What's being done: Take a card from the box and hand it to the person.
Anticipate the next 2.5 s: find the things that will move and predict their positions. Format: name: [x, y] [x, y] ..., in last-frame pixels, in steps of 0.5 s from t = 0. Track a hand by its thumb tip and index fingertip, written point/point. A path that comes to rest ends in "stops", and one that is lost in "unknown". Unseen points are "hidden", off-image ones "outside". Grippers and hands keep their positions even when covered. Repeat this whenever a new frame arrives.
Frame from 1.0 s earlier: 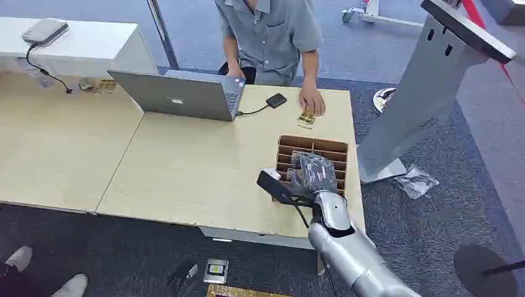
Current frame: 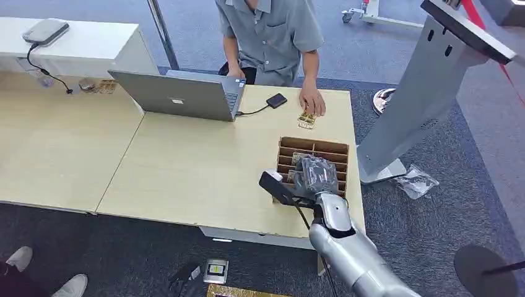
small gold card: [295, 170] [292, 160] [288, 151] [284, 139] [282, 125] [279, 110]
five-fingered robot hand: [291, 174]/[295, 162] [289, 164]/[292, 154] [287, 153]/[290, 145] [285, 150]/[288, 137] [281, 159]/[289, 127] [277, 168]/[290, 118]
human hand on the right: [303, 108]/[311, 116] [290, 107]/[303, 113] [278, 106]/[296, 110] [272, 105]/[290, 109] [275, 105]/[288, 111] [278, 106]/[285, 113]

